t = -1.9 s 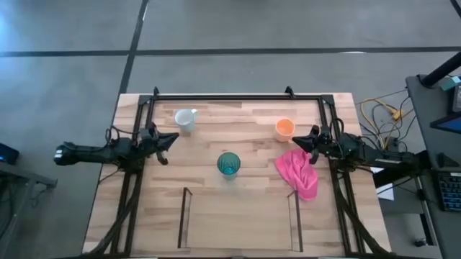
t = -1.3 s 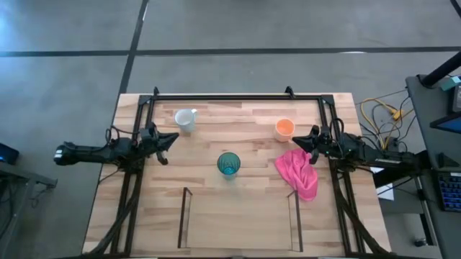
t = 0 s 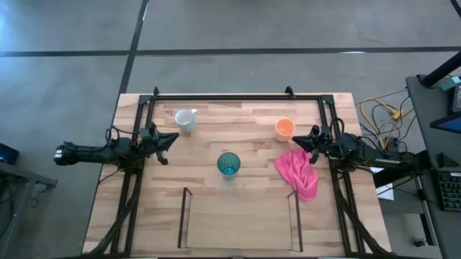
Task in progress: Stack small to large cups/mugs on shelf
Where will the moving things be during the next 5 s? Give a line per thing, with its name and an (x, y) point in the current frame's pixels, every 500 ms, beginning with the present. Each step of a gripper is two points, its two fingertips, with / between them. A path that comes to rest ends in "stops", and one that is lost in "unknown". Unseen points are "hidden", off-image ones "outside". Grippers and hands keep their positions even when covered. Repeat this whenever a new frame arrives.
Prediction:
robot's left gripper: (179, 135)/(179, 135) (179, 135)/(179, 135) (179, 136)/(179, 136) (176, 131)/(176, 131) (169, 122)/(169, 122) (168, 109)/(168, 109) (172, 112)/(172, 112) (169, 104)/(171, 108) (167, 103)/(170, 108) (171, 107)/(173, 112) (171, 107)/(173, 112)
robot's right gripper: (292, 137)/(292, 137) (292, 137)/(292, 137) (292, 137)/(292, 137) (292, 138)/(292, 138) (299, 133)/(299, 133) (311, 126)/(311, 126) (302, 129)/(302, 129) (300, 121)/(300, 121) (300, 111)/(300, 111) (300, 106)/(300, 106) (293, 111)/(293, 106)

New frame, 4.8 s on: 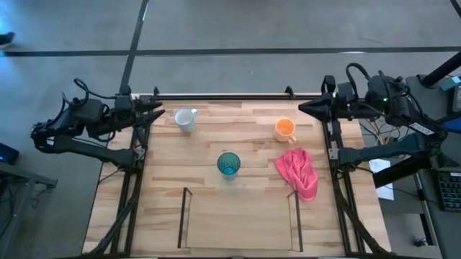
robot's left gripper: (171, 107)/(173, 112) (171, 106)/(173, 112) (171, 106)/(173, 111) (182, 116)/(184, 121) (208, 138)/(210, 141) (223, 151)/(226, 153) (225, 154)/(229, 157) (221, 156)/(224, 158) stops
robot's right gripper: (297, 108)/(297, 107) (290, 114)/(290, 105) (280, 116)/(280, 108) (273, 122)/(274, 116) (274, 123)/(275, 118) (277, 127)/(278, 123) stops

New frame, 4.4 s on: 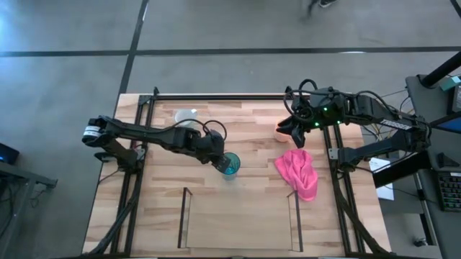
teal translucent cup: (229, 165) (228, 165) (228, 165) (225, 168) (221, 174) (213, 180) (205, 199) (202, 209) (202, 215) stops
robot's left gripper: (220, 156)/(224, 159) (219, 157)/(223, 159) (217, 157)/(221, 159) (218, 160)/(219, 161) (218, 164)/(218, 164) (212, 167)/(212, 167) (206, 188)/(206, 188) (200, 198)/(200, 198) (203, 204)/(203, 204) (207, 199)/(207, 199) (205, 202)/(205, 202)

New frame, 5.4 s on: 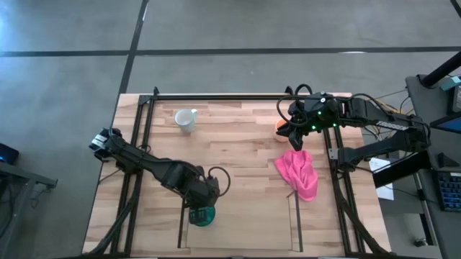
robot's left gripper: (206, 200)/(206, 203) (207, 206)/(207, 209) (206, 205)/(206, 208) (210, 197)/(210, 200) (202, 159)/(204, 162) (195, 127)/(197, 129) (191, 115)/(193, 117) (189, 115)/(191, 117) (188, 120)/(190, 121) (191, 117)/(194, 118) (191, 115)/(193, 117)

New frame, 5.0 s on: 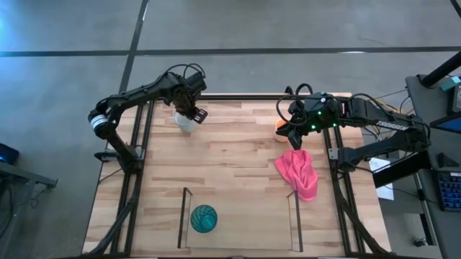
white patterned mug: (186, 120) (186, 120) (186, 120) (186, 120) (185, 121) (185, 122) (191, 123) (209, 127) (226, 141) (235, 158) (241, 176)
robot's left gripper: (191, 115)/(193, 117) (190, 118)/(192, 120) (189, 120)/(191, 121) (192, 118)/(194, 119) (189, 121)/(191, 123) (189, 122)/(189, 122) (196, 124)/(196, 124) (212, 129)/(212, 129) (227, 144)/(227, 144) (238, 159)/(238, 160) (238, 180)/(238, 180)

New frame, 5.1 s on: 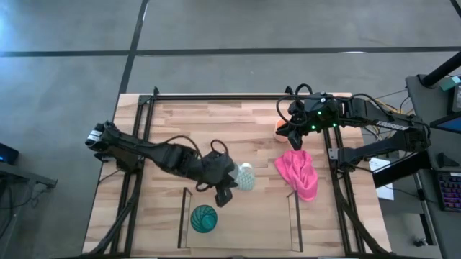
white patterned mug: (241, 178) (248, 183) (249, 193) (250, 197) (252, 201) (252, 203) (250, 204) (247, 205) (245, 205) stops
robot's left gripper: (238, 183)/(238, 183) (243, 190)/(243, 190) (244, 199)/(244, 199) (241, 201)/(241, 201) (242, 204)/(242, 204) (251, 206)/(251, 206) (248, 213)/(248, 214) (246, 215)/(246, 215) (241, 220)/(241, 220) stops
robot's right gripper: (276, 133)/(277, 130) (276, 133)/(277, 131) (279, 159)/(279, 156) (269, 174)/(269, 171) (263, 173)/(263, 171) (274, 172)/(274, 169) (283, 169)/(283, 166) (283, 169)/(282, 167) (283, 184)/(282, 181) (264, 202)/(263, 199) (251, 209)/(250, 206)

